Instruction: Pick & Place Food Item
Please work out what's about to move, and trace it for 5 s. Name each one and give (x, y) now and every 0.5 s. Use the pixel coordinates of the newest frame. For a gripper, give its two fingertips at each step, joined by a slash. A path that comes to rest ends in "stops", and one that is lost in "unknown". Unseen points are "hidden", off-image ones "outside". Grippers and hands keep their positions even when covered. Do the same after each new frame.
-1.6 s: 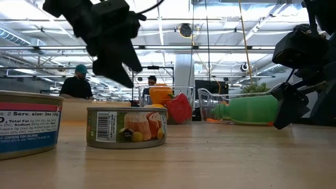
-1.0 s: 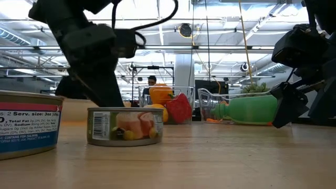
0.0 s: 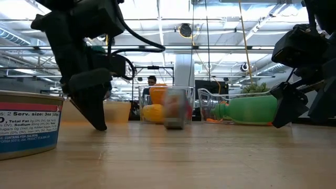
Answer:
green-label tuna can: (175, 109) (178, 108) (180, 108) (179, 108) (178, 108) (176, 108) (174, 108) (172, 109) (174, 113) (176, 120) (178, 120)
robot's left gripper: (97, 130)/(100, 132) (128, 117)/(137, 117) (153, 98)/(163, 97) (162, 90)/(172, 87) (163, 89)/(173, 85) (164, 88)/(174, 84) (164, 88)/(174, 83) (164, 88)/(174, 83) (158, 95)/(166, 93) (155, 103)/(159, 101) (153, 116)/(162, 114)
robot's right gripper: (298, 130)/(270, 134) (293, 129)/(267, 132) (261, 115)/(249, 117) (204, 106)/(205, 109) (176, 113)/(190, 109) (172, 112)/(183, 113) (172, 111)/(183, 112) (175, 112)/(180, 112) (176, 124)/(179, 123) (184, 122)/(183, 123) (196, 118)/(193, 113)

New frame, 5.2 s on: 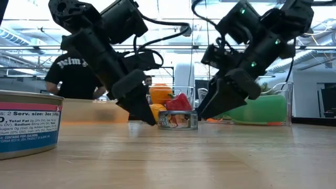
green-label tuna can: (178, 120) (181, 120) (181, 117) (180, 114) (179, 90) (176, 79) (175, 74) (174, 70) (176, 66) (183, 48) (196, 45)
robot's left gripper: (149, 119)/(158, 122) (161, 116)/(169, 119) (171, 130)/(180, 133) (171, 116)/(180, 116) (169, 95)/(178, 87) (173, 93)/(179, 82) (171, 95)/(177, 84) (176, 90)/(184, 69) (175, 89)/(185, 73) (188, 66)/(198, 48) (190, 54)/(201, 38)
robot's right gripper: (198, 123)/(196, 118) (192, 120)/(191, 118) (187, 133)/(185, 129) (184, 122)/(182, 121) (183, 92)/(180, 95) (182, 76)/(177, 82) (181, 75)/(177, 81) (179, 63)/(173, 70) (178, 63)/(173, 70) (175, 54)/(171, 63) (175, 51)/(171, 62)

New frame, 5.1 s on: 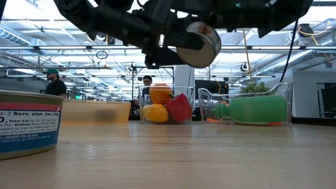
green-label tuna can: (198, 45) (201, 46) (199, 73) (195, 107) (198, 108) (202, 108) (206, 108) (224, 116) (221, 118) (217, 123) (216, 123)
robot's left gripper: (190, 55)/(201, 40) (192, 52)/(202, 39) (196, 48)/(198, 46) (194, 56)/(195, 54) (190, 63)/(195, 56) (184, 83)/(192, 75) (188, 104)/(198, 101) (202, 87)/(204, 86) (194, 111)/(197, 95) (183, 123)/(193, 112) (196, 132)/(207, 125)
robot's right gripper: (176, 50)/(171, 61) (176, 50)/(172, 59) (179, 51)/(173, 61) (187, 72)/(182, 76) (202, 95)/(194, 95) (201, 92)/(193, 93) (200, 91)/(193, 91) (202, 87)/(195, 88) (244, 107)/(228, 109) (246, 142)/(229, 138) (223, 134)/(210, 126)

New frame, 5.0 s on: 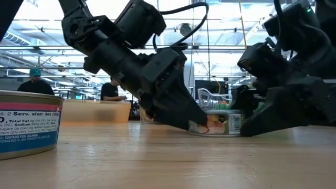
green-label tuna can: (216, 123) (219, 94) (247, 107) (245, 107) (231, 82) (223, 74) (154, 67) (86, 70) (72, 97) (76, 106) (76, 110)
robot's left gripper: (196, 132)/(207, 125) (210, 110)/(223, 100) (212, 105)/(224, 94) (211, 106)/(224, 95) (221, 90)/(233, 76) (219, 72)/(223, 67) (164, 55)/(167, 55) (86, 64)/(89, 70) (75, 92)/(77, 97) (77, 100)/(82, 109) (72, 98)/(78, 111)
robot's right gripper: (223, 134)/(210, 126) (214, 79)/(204, 82) (224, 104)/(214, 102) (235, 121)/(230, 120) (221, 92)/(217, 93) (223, 86)/(216, 90) (244, 50)/(228, 64) (250, 54)/(234, 66) stops

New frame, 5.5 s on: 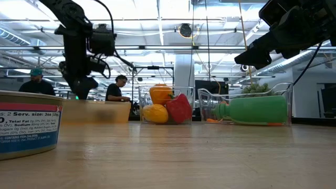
blue and pink salmon can: (12, 125) (12, 125) (16, 125) (24, 125) (57, 126) (107, 126) (127, 126) (130, 126) (133, 126) (134, 125) (136, 120)
robot's left gripper: (76, 93)/(83, 103) (76, 93)/(92, 86) (93, 66)/(92, 30) outside (112, 114)/(116, 70) (136, 94)/(127, 47) (123, 100)/(125, 91) (121, 113)/(120, 110) (131, 98)/(129, 82) (128, 107)/(126, 94) (125, 115)/(128, 113)

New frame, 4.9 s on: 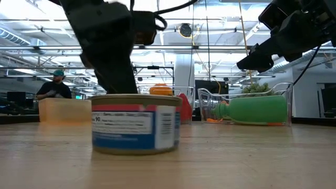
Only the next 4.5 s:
blue and pink salmon can: (135, 124) (139, 104) (149, 107) (159, 107) (161, 106) (168, 106) (158, 108) (150, 109) (151, 109) (154, 109)
robot's left gripper: (128, 114)/(130, 111) (114, 119)/(121, 122) (122, 118)/(125, 120) (139, 81)/(162, 57) (129, 92)/(159, 68) (152, 95)/(185, 61) (140, 113)/(170, 97) (125, 114)/(154, 107) (146, 92)/(172, 84) (147, 104)/(171, 100)

